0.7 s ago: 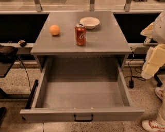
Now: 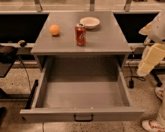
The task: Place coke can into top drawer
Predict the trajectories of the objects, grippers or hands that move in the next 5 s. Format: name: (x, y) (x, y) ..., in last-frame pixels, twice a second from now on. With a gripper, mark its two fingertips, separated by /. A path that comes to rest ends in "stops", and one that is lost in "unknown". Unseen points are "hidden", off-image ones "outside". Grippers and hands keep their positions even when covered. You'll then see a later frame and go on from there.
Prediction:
red coke can: (81, 35) (81, 35) (81, 35) (81, 35) (81, 35) (81, 35) (81, 35) (79, 35) (79, 37) (80, 38) (82, 40)
robot gripper: (140, 74)/(139, 32) (126, 60)/(133, 28) (113, 46)/(127, 24) (100, 41)/(114, 19) (87, 35)/(102, 14) (75, 32)/(89, 13) (70, 34)/(82, 18) (69, 32)/(77, 21) (71, 31)/(74, 23) (72, 32)/(74, 25) (75, 33)/(77, 26)

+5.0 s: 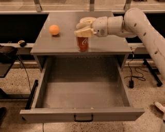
red coke can: (82, 40) (87, 43) (89, 47) (91, 54) (93, 72) (91, 77) (88, 84) (85, 88) (85, 88) (85, 88) (84, 89)
robot gripper: (75, 33)/(77, 26) (81, 36)/(82, 29) (84, 40)/(85, 32) (85, 47)/(86, 39) (87, 66)/(88, 58) (86, 72)/(87, 64) (83, 79)/(84, 71) (81, 83)/(82, 76) (80, 84)/(82, 76) (81, 86)/(84, 74) (83, 93)/(88, 68)

